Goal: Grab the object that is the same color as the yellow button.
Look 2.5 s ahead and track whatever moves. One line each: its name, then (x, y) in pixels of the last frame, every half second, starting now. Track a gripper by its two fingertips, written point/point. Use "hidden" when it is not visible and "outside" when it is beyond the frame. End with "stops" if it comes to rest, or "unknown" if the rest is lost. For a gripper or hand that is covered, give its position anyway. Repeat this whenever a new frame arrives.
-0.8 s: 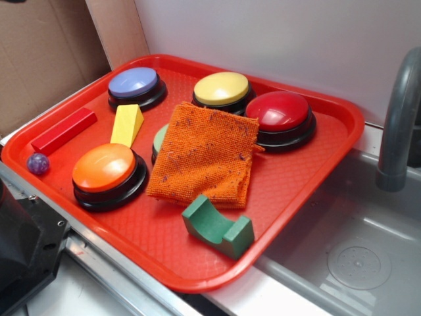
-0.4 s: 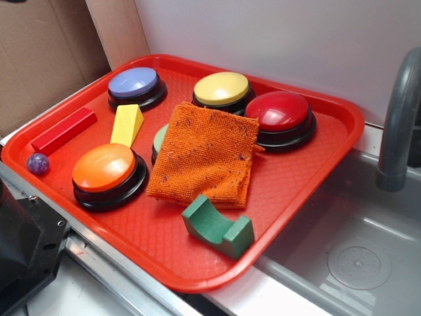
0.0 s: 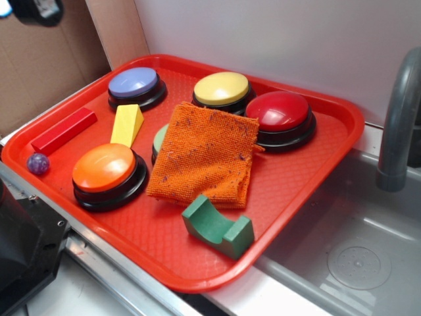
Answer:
robot's right gripper: (13, 22)/(53, 26) (40, 58)/(87, 58) (67, 93)/(114, 87) (98, 119)/(142, 114) (122, 128)/(161, 123) (124, 126)/(156, 125)

